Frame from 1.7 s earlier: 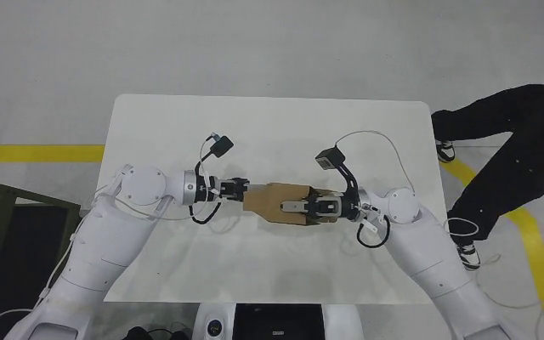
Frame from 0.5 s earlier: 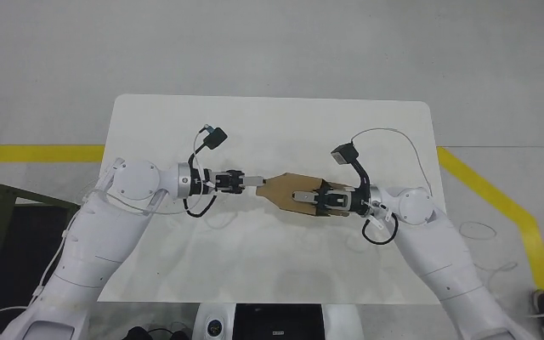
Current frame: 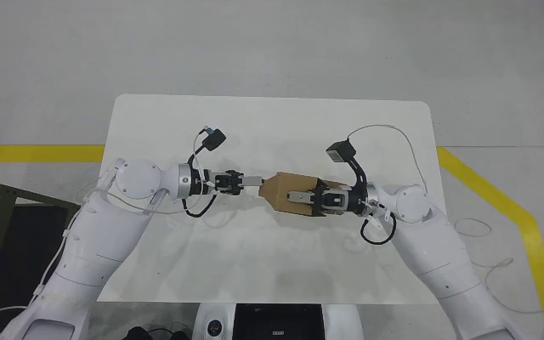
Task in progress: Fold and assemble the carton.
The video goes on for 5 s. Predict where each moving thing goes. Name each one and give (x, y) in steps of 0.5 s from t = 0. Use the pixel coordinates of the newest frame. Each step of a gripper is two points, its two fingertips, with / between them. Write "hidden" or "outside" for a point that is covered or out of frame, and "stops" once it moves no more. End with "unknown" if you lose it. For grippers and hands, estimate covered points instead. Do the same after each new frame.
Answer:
brown cardboard carton: (302, 195) (298, 194) (297, 194) (297, 195) (291, 197) (285, 200) (278, 203) (274, 201) (277, 194) stops
robot's left gripper: (241, 184)/(263, 181) (246, 189)/(268, 186) (254, 194)/(273, 190) (258, 195)/(277, 190) (248, 185)/(268, 180) (234, 157)/(253, 168) (227, 151)/(248, 171) (219, 161)/(239, 197) (218, 183)/(228, 231) (228, 183)/(239, 237) (238, 174)/(253, 226)
robot's right gripper: (286, 196)/(286, 196) (281, 195)/(281, 195) (278, 196)/(278, 196) (279, 196)/(279, 196) (279, 198)/(279, 198) (267, 204)/(267, 204) (256, 206)/(256, 206) (251, 205)/(252, 205) (261, 190)/(264, 192) (275, 191)/(278, 191) (294, 191)/(297, 189)

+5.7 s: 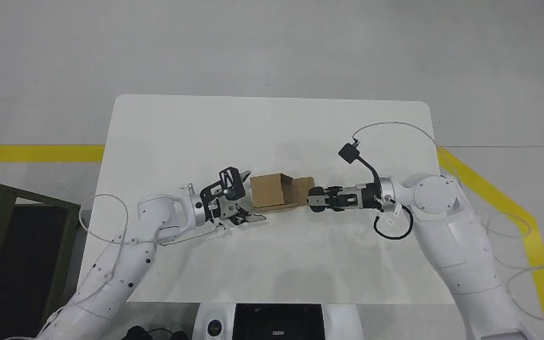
robot's left gripper: (250, 173)/(266, 222) (255, 172)/(272, 220) (256, 171)/(273, 218) (255, 172)/(272, 218) (257, 172)/(274, 218) (256, 173)/(273, 218) (258, 172)/(275, 217) stops
robot's right gripper: (306, 201)/(306, 201) (295, 220)/(296, 220) (290, 211)/(290, 211) (292, 196)/(292, 196) (292, 184)/(292, 184) (278, 194)/(278, 194) (286, 193)/(286, 193) (300, 185)/(300, 185) (286, 187)/(286, 187) (275, 192)/(276, 192) (297, 185)/(297, 185)

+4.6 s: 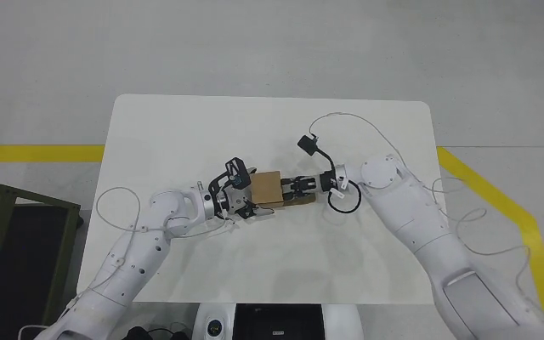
brown cardboard carton: (278, 190) (279, 190) (279, 190) (277, 190) (274, 190) (267, 192) stops
robot's right gripper: (276, 191)/(276, 191) (303, 184)/(304, 184) (310, 183)/(318, 185) (300, 191)/(307, 193) (290, 185)/(295, 187) (281, 187)/(285, 190) (279, 192)/(282, 194) (282, 193)/(285, 195) (281, 194)/(284, 195) (282, 193)/(286, 193) (278, 192)/(282, 193)

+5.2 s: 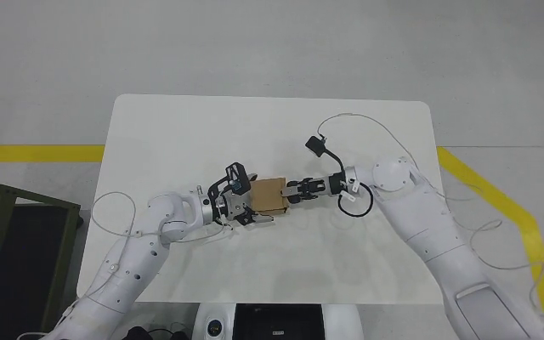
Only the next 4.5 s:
robot's left gripper: (256, 177)/(273, 222) (256, 176)/(272, 222) (256, 177)/(273, 222) (258, 177)/(275, 222) (245, 169)/(265, 211) (199, 141)/(231, 174) (171, 117)/(205, 148) (161, 106)/(196, 135) stops
robot's right gripper: (280, 193)/(286, 194) (292, 194)/(292, 194) (283, 206)/(283, 206) (279, 204)/(279, 205) (291, 192)/(291, 192) (323, 169)/(330, 158) (357, 148)/(382, 122) (367, 131)/(404, 104) stops

